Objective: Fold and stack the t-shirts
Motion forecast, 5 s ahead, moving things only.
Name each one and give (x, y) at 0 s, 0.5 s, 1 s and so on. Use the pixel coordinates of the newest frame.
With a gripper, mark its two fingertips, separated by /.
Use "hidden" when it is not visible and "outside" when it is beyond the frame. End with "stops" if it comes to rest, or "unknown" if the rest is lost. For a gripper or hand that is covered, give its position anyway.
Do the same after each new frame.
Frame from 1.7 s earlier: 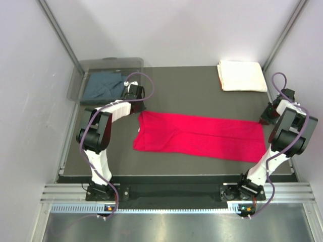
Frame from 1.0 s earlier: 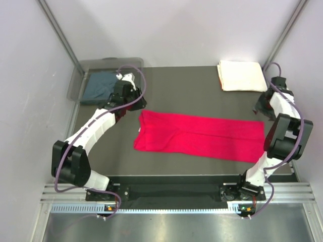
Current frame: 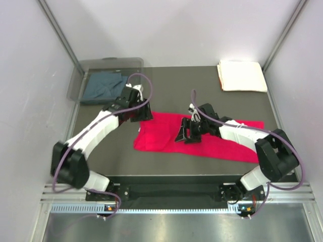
robot's left gripper: (143, 119)/(152, 118) (141, 142)/(147, 141) (143, 145)/(148, 144) (147, 148)/(149, 148) (146, 128)/(146, 128) (145, 123)/(145, 123) (148, 116)/(148, 116) (152, 111)/(152, 111) stops
robot's right gripper: (175, 141)/(184, 142) (170, 141)/(177, 144) (172, 144)/(179, 146) (172, 144)/(178, 146) (166, 145)/(169, 147) (162, 142)/(163, 142) (160, 138)/(162, 140) (161, 137)/(163, 140) (161, 131)/(163, 135) (163, 130)/(165, 135) (163, 131)/(164, 132)

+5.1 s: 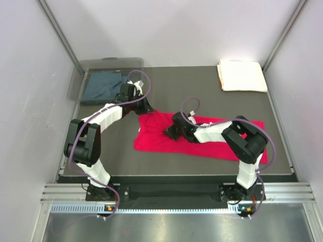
robot's left gripper: (154, 111)/(154, 111) (152, 117)/(152, 117) (146, 131)/(146, 131) (143, 143)/(143, 143) (141, 150)/(143, 148) (139, 132)/(147, 128) (140, 119)/(147, 117) (144, 115)/(146, 114) (144, 110)/(144, 110) (133, 110)/(140, 108) (145, 134)/(147, 133)
robot's right gripper: (163, 131)/(164, 132) (165, 137)/(165, 137) (169, 143)/(169, 143) (171, 144)/(172, 144) (177, 147)/(181, 148) (180, 134)/(186, 136) (221, 119)/(225, 123) (241, 118)/(245, 121) (251, 121)/(255, 124) (257, 112)/(267, 119) (182, 122)/(189, 124)

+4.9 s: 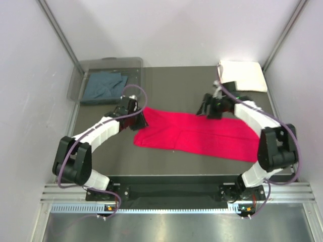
red t-shirt: (200, 135) (200, 135) (200, 135) (200, 135) (200, 135) (200, 135) (201, 134) (203, 126) (204, 119) (206, 112) (204, 112)
robot's left gripper: (145, 127)/(148, 126) (141, 139)/(144, 138) (133, 148)/(140, 141) (140, 156)/(146, 146) (142, 149)/(145, 141) (141, 146)/(143, 141) (141, 141)/(141, 141) (148, 127)/(148, 127) (157, 102)/(157, 102) (155, 86)/(155, 86) (150, 81)/(160, 78)
robot's right gripper: (197, 115)/(206, 118) (164, 132)/(171, 134) (154, 107)/(162, 105) (152, 114)/(158, 112) (152, 113)/(158, 111) (154, 113)/(160, 110) (153, 119)/(154, 118) (167, 107)/(167, 107) (174, 89)/(174, 89) (176, 75)/(176, 75) (185, 71)/(194, 75)

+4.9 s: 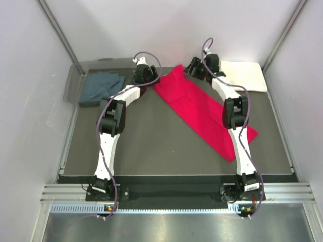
red t-shirt: (204, 112) (204, 112) (204, 112) (204, 112) (204, 112) (202, 114) (192, 121) (183, 128) (180, 129) stops
robot's left gripper: (150, 81)/(159, 78) (166, 88)/(176, 87) (202, 145)/(210, 141) (220, 159)/(226, 154) (226, 159)/(229, 155) (224, 159)/(224, 159) (190, 168)/(190, 168) (156, 171)/(159, 170) (155, 151)/(164, 150) (164, 108)/(170, 106) (161, 110)/(167, 109)
robot's right gripper: (183, 71)/(191, 75) (222, 85)/(236, 92) (230, 114)/(246, 121) (230, 113)/(246, 121) (229, 114)/(245, 122) (228, 117)/(244, 125) (220, 124)/(235, 130) (195, 133)/(209, 135) (187, 93)/(199, 96) (187, 83)/(194, 86) (186, 81)/(191, 83)

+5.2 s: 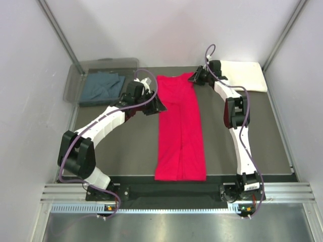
red t-shirt: (180, 129) (182, 123) (182, 123) (182, 123) (182, 123) (182, 123) (183, 123) (182, 111) (182, 104) stops
robot's left gripper: (161, 111)/(166, 109) (156, 114)/(162, 112) (150, 147)/(157, 143) (156, 166)/(162, 164) (158, 170)/(162, 169) (163, 172)/(163, 172) (166, 173)/(166, 173) (173, 124)/(173, 124) (167, 105)/(167, 105) (166, 104)/(166, 104) (164, 99)/(167, 97)
robot's right gripper: (188, 80)/(189, 81) (193, 75)/(194, 76) (202, 76)/(214, 82) (203, 144)/(215, 148) (201, 165)/(209, 167) (202, 170)/(202, 170) (205, 171)/(205, 171) (200, 133)/(200, 133) (195, 108)/(195, 108) (195, 106)/(195, 106) (195, 96)/(203, 101)

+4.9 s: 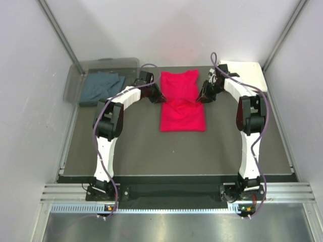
red t-shirt: (182, 102) (182, 102) (181, 102) (181, 102) (181, 107) stops
robot's left gripper: (166, 101)/(166, 101) (155, 99)/(162, 95) (156, 125)/(166, 123) (163, 130)/(163, 130) (154, 135)/(164, 132) (156, 111)/(165, 109) (158, 108)/(158, 108) (154, 107)/(165, 105) (153, 110)/(164, 106) (162, 102)/(171, 100) (164, 106)/(164, 106)
robot's right gripper: (196, 102)/(198, 103) (205, 97)/(215, 102) (199, 127)/(209, 130) (201, 129)/(203, 130) (203, 129)/(213, 132) (199, 110)/(204, 112) (201, 105)/(201, 105) stops

